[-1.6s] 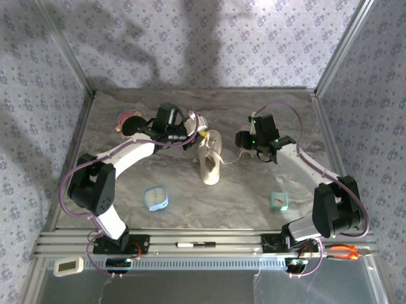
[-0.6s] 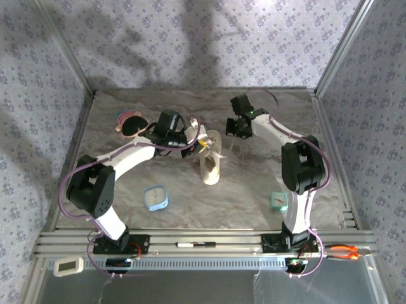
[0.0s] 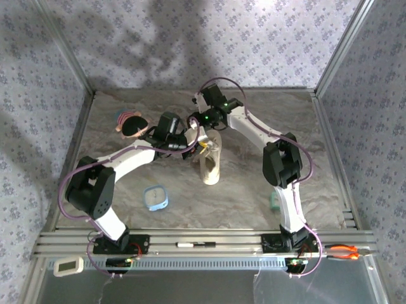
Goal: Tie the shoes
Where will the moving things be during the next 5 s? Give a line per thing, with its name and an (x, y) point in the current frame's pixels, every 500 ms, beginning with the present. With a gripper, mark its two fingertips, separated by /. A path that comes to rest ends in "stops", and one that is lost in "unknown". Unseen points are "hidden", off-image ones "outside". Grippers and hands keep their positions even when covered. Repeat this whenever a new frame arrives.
robot's left gripper: (206, 147)/(206, 147) (206, 144)/(206, 144) (204, 140)/(204, 140) (204, 139)/(204, 139) (204, 139)/(204, 139) (185, 134)/(189, 141) (188, 136)/(190, 144) (191, 146)/(191, 146) (196, 148)/(196, 148) (207, 153)/(207, 153) (215, 151)/(220, 150)
robot's right gripper: (190, 126)/(197, 125) (210, 117)/(219, 116) (203, 131)/(213, 132) (202, 133)/(212, 135) (205, 134)/(205, 134) (205, 132)/(205, 132) (206, 136)/(206, 136) (209, 136)/(209, 136) stops

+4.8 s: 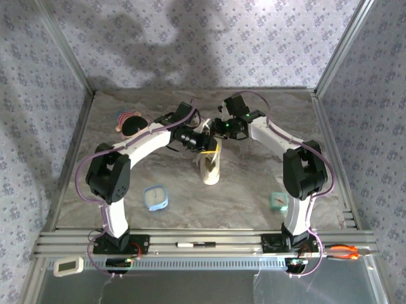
robot's left gripper: (215, 151)/(218, 151) (209, 150)/(215, 150) (196, 141)/(201, 146) (204, 135)/(208, 141) (209, 138)/(210, 139) (209, 138)/(209, 138) (209, 136)/(209, 136) (208, 136)/(208, 136) (208, 137)/(208, 137) (208, 137)/(208, 137) (207, 141)/(207, 141)
robot's right gripper: (211, 134)/(211, 134) (211, 134)/(211, 134) (211, 134)/(211, 134) (207, 131)/(207, 131) (206, 131)/(208, 131) (217, 135)/(226, 137) (207, 157)/(215, 156) (202, 154)/(209, 154) (208, 152)/(208, 152) (214, 146)/(214, 146) (223, 165)/(223, 165)

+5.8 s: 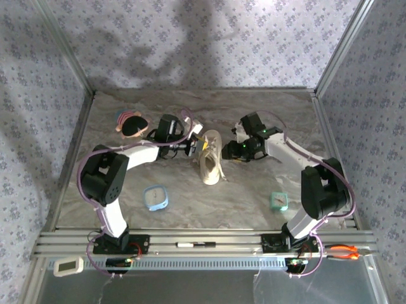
robot's left gripper: (206, 144)/(206, 144) (206, 144)/(206, 144) (204, 146)/(205, 146) (196, 140)/(200, 143) (192, 134)/(196, 140) (202, 145)/(202, 151) (207, 149)/(207, 153) (206, 148)/(206, 153) (207, 151)/(207, 151) (208, 149)/(208, 149) (209, 147)/(209, 147)
robot's right gripper: (223, 158)/(231, 159) (212, 142)/(220, 145) (210, 145)/(213, 146) (210, 145)/(210, 145) (210, 143)/(211, 143) (211, 142)/(217, 144) (211, 143)/(217, 146) (211, 144)/(216, 147) (212, 146)/(214, 147) (214, 147)/(214, 147) (212, 143)/(213, 143)

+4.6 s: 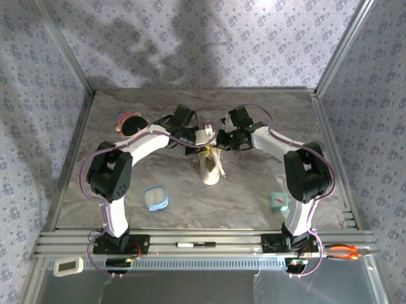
robot's right gripper: (213, 146)/(213, 146) (213, 143)/(213, 143) (211, 143)/(211, 143) (209, 144)/(214, 145) (224, 140)/(229, 142) (216, 152)/(218, 153) (214, 148)/(217, 150) (212, 144)/(215, 146) stops

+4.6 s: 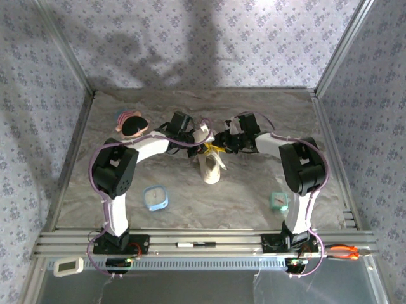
robot's left gripper: (208, 148)/(208, 148) (209, 148)/(209, 148) (209, 148)/(209, 149) (205, 146)/(206, 150) (204, 145)/(206, 151) (208, 155)/(210, 161) (213, 162)/(214, 167) (205, 156)/(207, 163) (189, 140)/(193, 149) (198, 146)/(202, 155) (202, 152)/(202, 152)
robot's right gripper: (210, 144)/(213, 147) (209, 145)/(213, 148) (212, 148)/(212, 148) (215, 147)/(215, 147) (217, 146)/(217, 146) (215, 144)/(215, 144) (216, 142)/(216, 142) (215, 139)/(215, 139) stops

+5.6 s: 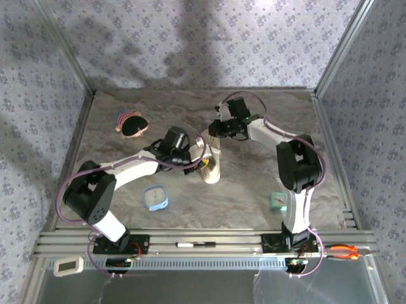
robot's left gripper: (207, 163)/(207, 163) (215, 162)/(215, 162) (217, 159)/(219, 165) (206, 135)/(214, 155) (180, 120)/(196, 130) (141, 129)/(162, 128) (177, 134)/(189, 136) (196, 134)/(202, 137) (200, 138)/(206, 142) (207, 145)/(209, 146) (202, 141)/(202, 141)
robot's right gripper: (208, 132)/(208, 132) (200, 134)/(200, 134) (196, 133)/(201, 133) (218, 114)/(227, 115) (220, 150)/(229, 150) (214, 155)/(224, 154) (218, 158)/(221, 158) (223, 154)/(226, 153) (224, 156)/(228, 155) (227, 154)/(229, 153) (226, 159)/(228, 159)

